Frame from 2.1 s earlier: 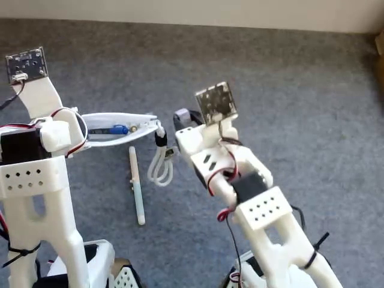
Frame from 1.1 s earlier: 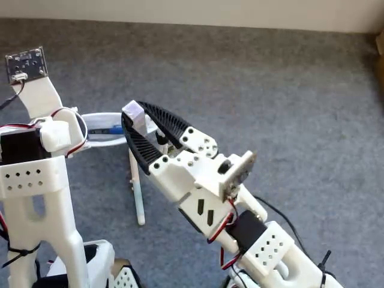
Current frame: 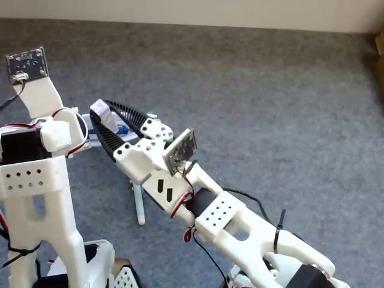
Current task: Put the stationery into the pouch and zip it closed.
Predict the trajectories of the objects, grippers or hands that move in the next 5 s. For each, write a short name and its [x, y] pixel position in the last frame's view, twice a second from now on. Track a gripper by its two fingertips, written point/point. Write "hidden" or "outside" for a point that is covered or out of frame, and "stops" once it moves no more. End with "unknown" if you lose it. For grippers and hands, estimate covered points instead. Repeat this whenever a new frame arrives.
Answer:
translucent zipper pouch: [116, 130] [116, 130] [116, 131] [108, 131] [95, 132] [74, 128] [52, 133] [45, 136] [42, 137] stops
lavender eraser: [104, 116] [108, 125] [102, 131] [93, 134] [81, 137] [62, 139] [43, 146] [35, 148] [32, 149] stops
dark blue pen: [109, 130] [114, 130] [118, 130] [116, 130] [103, 131] [83, 128] [62, 134] [54, 137] [50, 137] stops
coiled white cable zipper pull: hidden [160, 156] [160, 156] hidden [142, 151] [134, 142] [114, 142] [105, 142] [102, 143] stops
left gripper: [80, 132]/[83, 138] [80, 132]/[83, 138] [81, 133]/[83, 139] [74, 135]/[76, 141] [62, 138]/[64, 144] [44, 143]/[47, 149] [26, 151]/[29, 156] [19, 154]/[22, 159] [16, 155]/[20, 160] stops
right gripper: [91, 110]/[104, 100] [92, 117]/[106, 103] [94, 120]/[108, 106] [98, 121]/[111, 106] [111, 132]/[124, 118] [126, 153]/[138, 141] [129, 159]/[141, 147] [131, 169]/[144, 159] [131, 180]/[145, 170] [130, 182]/[145, 173] [131, 183]/[142, 178]

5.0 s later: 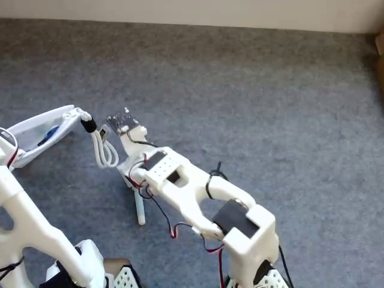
translucent zipper pouch: [40, 136] [48, 133] [56, 130] [64, 128] [100, 126] [114, 126] stops
lavender eraser: [31, 148] [37, 145] [43, 143] [50, 140] [85, 133] [99, 132] stops
pastel pink and blue pen: [137, 185] [148, 176] [160, 167] [172, 157] [175, 152] [177, 151] [183, 145] [184, 145] [178, 149] [174, 139] [151, 146]
dark blue pen: [49, 136] [56, 133] [63, 131] [70, 128] [107, 126] [123, 127] stops
coiled white cable zipper pull: [101, 142] [108, 140] [114, 138] [121, 136] [141, 148] [151, 154] [160, 154] [160, 152] [160, 154] [164, 153] [164, 152]
left gripper: [15, 154]/[19, 159] [21, 150]/[25, 156] [27, 147]/[31, 153] [33, 144]/[37, 149] [66, 134]/[68, 140] [80, 130]/[82, 136] stops
right gripper: [131, 183]/[142, 178] [143, 174]/[153, 169] [154, 164]/[164, 160] [166, 155]/[175, 151] [170, 148]/[179, 146] [172, 146]/[181, 143] [177, 136]/[187, 133] [177, 128]/[187, 126] [168, 125]/[180, 122] [166, 116]/[179, 112] [142, 128]/[155, 121]

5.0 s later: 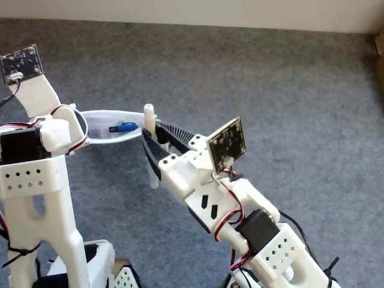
pastel pink and blue pen: [151, 146] [142, 133] [132, 121] [122, 108] [123, 114] [124, 120] [124, 125] [122, 129] [122, 133] stops
right gripper: [142, 128]/[155, 121] [135, 118]/[149, 112] [128, 107]/[142, 102] [121, 97]/[136, 92] [121, 104]/[136, 95] [121, 111]/[136, 98] [124, 115]/[140, 100] [131, 116]/[148, 101] [147, 131]/[163, 115] [152, 149]/[167, 135] [155, 134]/[172, 125]

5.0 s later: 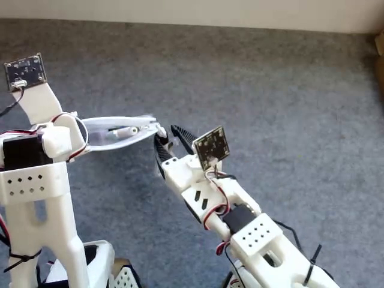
translucent zipper pouch: [116, 133] [116, 132] [115, 132] [115, 131] [116, 133] [120, 134] [118, 122] [160, 113] [194, 128] [203, 123] [213, 109]
lavender eraser: [98, 136] [98, 136] [98, 136] [98, 136] [98, 136] [100, 134] [103, 117] hidden hidden [164, 109] [170, 107]
pastel pink and blue pen: [122, 133] [122, 133] [121, 132] [121, 132] [122, 134] [125, 135] [124, 127] hidden [191, 132] [189, 120] [200, 108]
dark blue pen: [121, 129] [120, 129] [120, 128] [120, 128] [120, 130] [122, 130] [123, 121] hidden hidden hidden hidden
coiled white cable zipper pull: [163, 154] [162, 153] [162, 153] [162, 152] [160, 156] [160, 160] [159, 175] [158, 186] [157, 188] [169, 176] [189, 160]
left gripper: [81, 136]/[83, 142] [81, 136]/[83, 142] [81, 136]/[83, 142] [80, 136]/[83, 142] [81, 136]/[84, 142] [84, 135]/[87, 141] [88, 118]/[92, 124] [141, 107]/[149, 113] [178, 111]/[203, 116] [157, 106]/[187, 115] [141, 118]/[173, 129]
right gripper: [155, 134]/[172, 125] [155, 134]/[171, 124] [155, 134]/[170, 124] [154, 133]/[170, 124] [153, 137]/[165, 129] [155, 142]/[165, 135] [151, 158]/[162, 151] [148, 171]/[161, 162] [147, 174]/[161, 164] [162, 161]/[176, 153] [189, 140]/[202, 136]

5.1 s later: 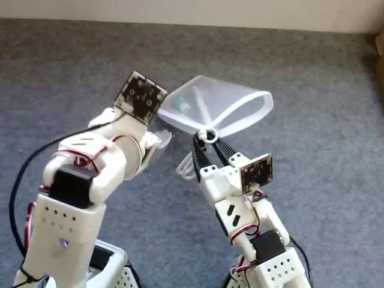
translucent zipper pouch: [215, 106] [215, 106] [211, 111] [209, 115] [210, 116] [209, 116] [209, 115] [208, 113] [208, 112] [211, 115] [209, 112]
lavender eraser: [172, 107] [172, 107] hidden [169, 114] [170, 115] [169, 116] [170, 119] [170, 120] stops
pastel pink and blue pen: [202, 106] [201, 105] [198, 109] [196, 112] [196, 113] [195, 112] stops
coiled white cable zipper pull: [193, 157] [194, 156] [194, 166] [195, 174] [197, 175] [198, 175] [201, 174] [205, 166] [208, 161] stops
left gripper: [139, 122]/[171, 133] [152, 127]/[181, 140] [167, 124]/[191, 147] [172, 125]/[194, 147] [177, 125]/[197, 147] [181, 131]/[195, 146] [190, 137]/[193, 141] [190, 136]/[193, 140] [190, 133]/[193, 139] [191, 128]/[203, 142] [192, 129]/[199, 139]
right gripper: [194, 136]/[208, 133] [196, 134]/[209, 130] [192, 144]/[206, 139] [189, 152]/[203, 146] [190, 153]/[205, 146] [190, 153]/[205, 146] [192, 151]/[206, 144] [197, 141]/[212, 136] [201, 134]/[215, 130] [203, 136]/[217, 132] [205, 136]/[219, 132]

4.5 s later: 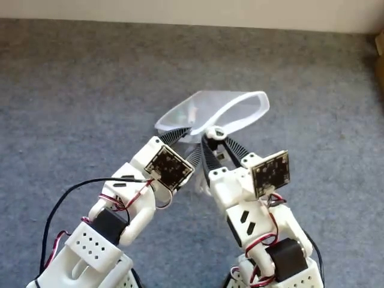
translucent zipper pouch: [211, 115] [209, 112] [206, 109] [199, 106] [193, 104] stops
coiled white cable zipper pull: [208, 161] [210, 161] [209, 160] [198, 159] [186, 159] [184, 153] [183, 154] [183, 154] [185, 153] [182, 157] [190, 142]
left gripper: [191, 128]/[203, 142] [192, 129]/[199, 139] [190, 130]/[194, 136] [179, 128]/[184, 133] [168, 126]/[173, 131] [165, 125]/[170, 130] stops
right gripper: [203, 136]/[217, 132] [205, 136]/[219, 132] [208, 135]/[222, 131] [218, 127]/[229, 124] [228, 120]/[236, 118] [200, 142]/[218, 129] [180, 152]/[202, 134] [170, 156]/[192, 136] [174, 150]/[192, 134] [176, 142]/[193, 127] [175, 143]/[189, 131]

